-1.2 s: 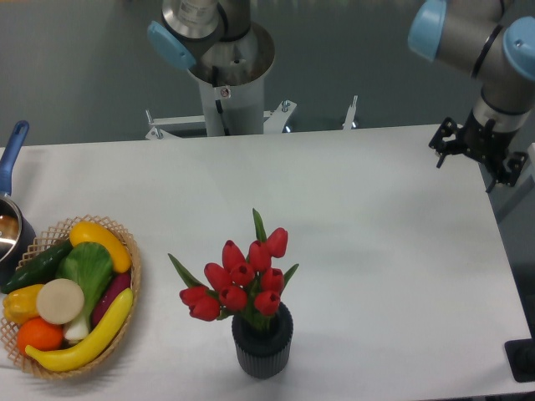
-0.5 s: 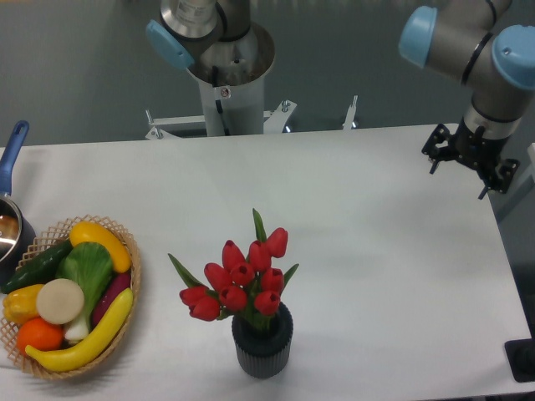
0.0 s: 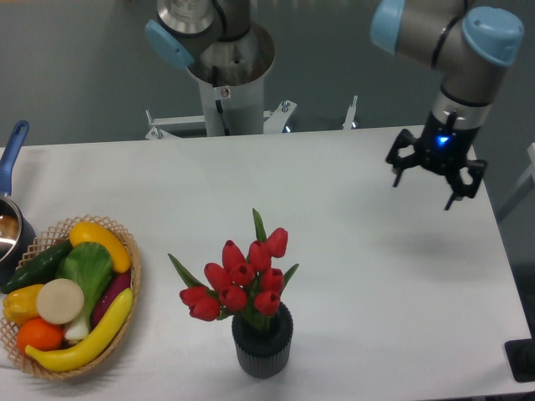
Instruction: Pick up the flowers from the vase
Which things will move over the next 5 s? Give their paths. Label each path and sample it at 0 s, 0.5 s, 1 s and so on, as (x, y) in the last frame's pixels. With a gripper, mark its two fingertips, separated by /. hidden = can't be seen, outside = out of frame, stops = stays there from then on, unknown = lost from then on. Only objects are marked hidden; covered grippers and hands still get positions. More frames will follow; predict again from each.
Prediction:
red tulip bouquet: (242, 282) (242, 282) (242, 282) (242, 283) (238, 285) (233, 288) (227, 290) (226, 290) (233, 285) (234, 272) (240, 244)
gripper: (443, 205)/(396, 185) (381, 214)/(336, 191) (323, 248)/(280, 215) (301, 291)/(262, 254) (286, 312)/(249, 271) (266, 321)/(231, 278) (244, 319)/(223, 291) (237, 306)/(237, 306) (244, 299)/(244, 299) (239, 291)/(239, 291) (235, 263)/(235, 263)

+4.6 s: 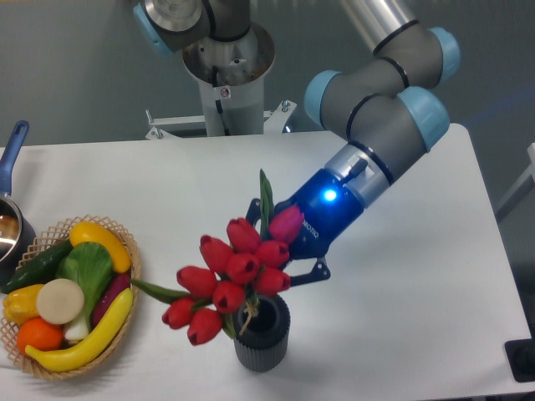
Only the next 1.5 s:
red tulip bouquet: (234, 271) (241, 241) (298, 226) (379, 241)
gripper: (238, 288)/(238, 288) (236, 261)/(236, 261) (292, 245)/(292, 245) (395, 256)/(395, 256)

